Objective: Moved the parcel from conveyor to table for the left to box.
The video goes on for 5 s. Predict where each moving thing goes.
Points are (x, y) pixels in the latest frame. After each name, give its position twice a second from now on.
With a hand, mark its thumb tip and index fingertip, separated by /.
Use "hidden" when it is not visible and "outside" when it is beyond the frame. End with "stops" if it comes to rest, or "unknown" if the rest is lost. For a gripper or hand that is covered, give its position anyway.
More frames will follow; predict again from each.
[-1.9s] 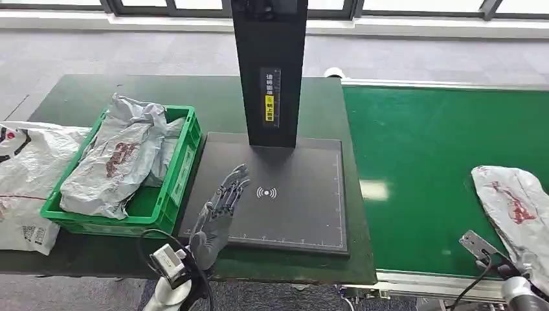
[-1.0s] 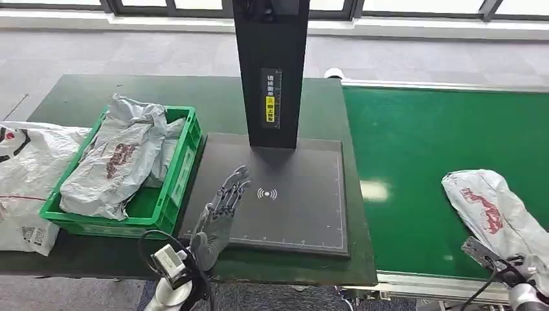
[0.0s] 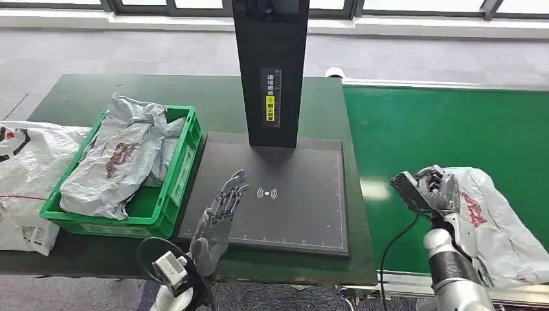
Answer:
white plastic parcel with red print: (486, 225) (483, 224) (472, 222) (459, 219) (447, 215) (422, 178) (388, 154) (344, 164) (301, 173) (273, 184) (268, 197)
left robot hand: (208, 210)/(242, 170) (208, 212)/(243, 172) (209, 212)/(245, 173) (212, 212)/(247, 174) (214, 212)/(249, 175) (213, 216)/(248, 178) (209, 217)/(243, 177) (202, 213)/(232, 172) (195, 208)/(222, 166) (192, 202)/(216, 160) (196, 195)/(218, 153)
right robot hand: (419, 175)/(434, 169) (446, 190)/(478, 167) (449, 204)/(479, 182) (445, 217)/(469, 201) (442, 230)/(459, 220) (421, 198)/(439, 188) (391, 175)/(409, 160) (351, 183)/(370, 157) (311, 191)/(331, 154) (287, 201)/(309, 155) (285, 216)/(313, 161)

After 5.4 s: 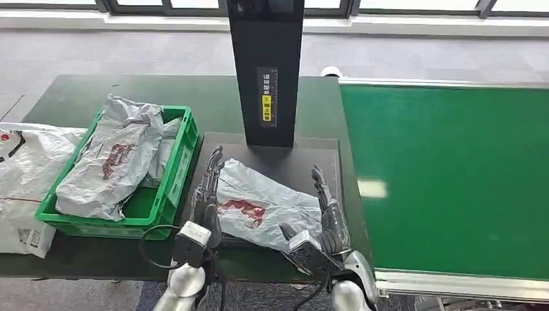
white plastic parcel with red print: (265, 208) (264, 208) (262, 207) (261, 210) (247, 203) (248, 197) (215, 160) (182, 124) (67, 58) (77, 86) (109, 128)
left robot hand: (200, 189)/(220, 147) (238, 208)/(256, 173) (276, 226)/(292, 200) (286, 237)/(294, 223) (276, 222)/(284, 207) (272, 212)/(280, 196) (248, 181)/(249, 158) (225, 149)/(218, 120) (113, 64)/(91, 36) (125, 72)/(113, 52) (156, 120)/(144, 101)
right robot hand: (284, 227)/(316, 166) (292, 234)/(329, 162) (300, 242)/(343, 158) (306, 245)/(353, 157) (308, 252)/(358, 162) (309, 255)/(360, 164) (308, 255)/(357, 162) (306, 255)/(353, 161) (294, 247)/(336, 155) (288, 247)/(328, 155) (285, 249)/(320, 158)

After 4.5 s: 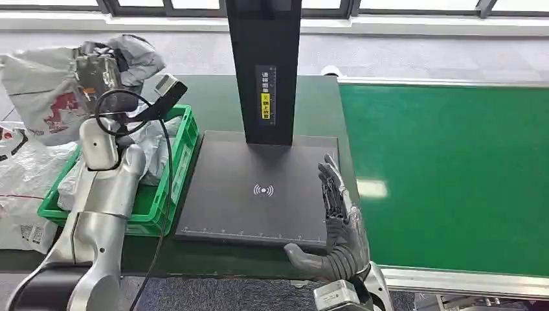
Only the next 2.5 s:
white plastic parcel with red print: (77, 86) (109, 128) (125, 138) (129, 134) (133, 137) (133, 137)
left robot hand: (125, 72)/(113, 52) (156, 120)/(144, 101) (160, 119)/(140, 100) (147, 104)/(122, 79) (147, 120)/(125, 76) (142, 119)/(120, 76)
right robot hand: (288, 247)/(328, 155) (285, 249)/(320, 158) (284, 246)/(316, 156) (285, 246)/(318, 158) stops

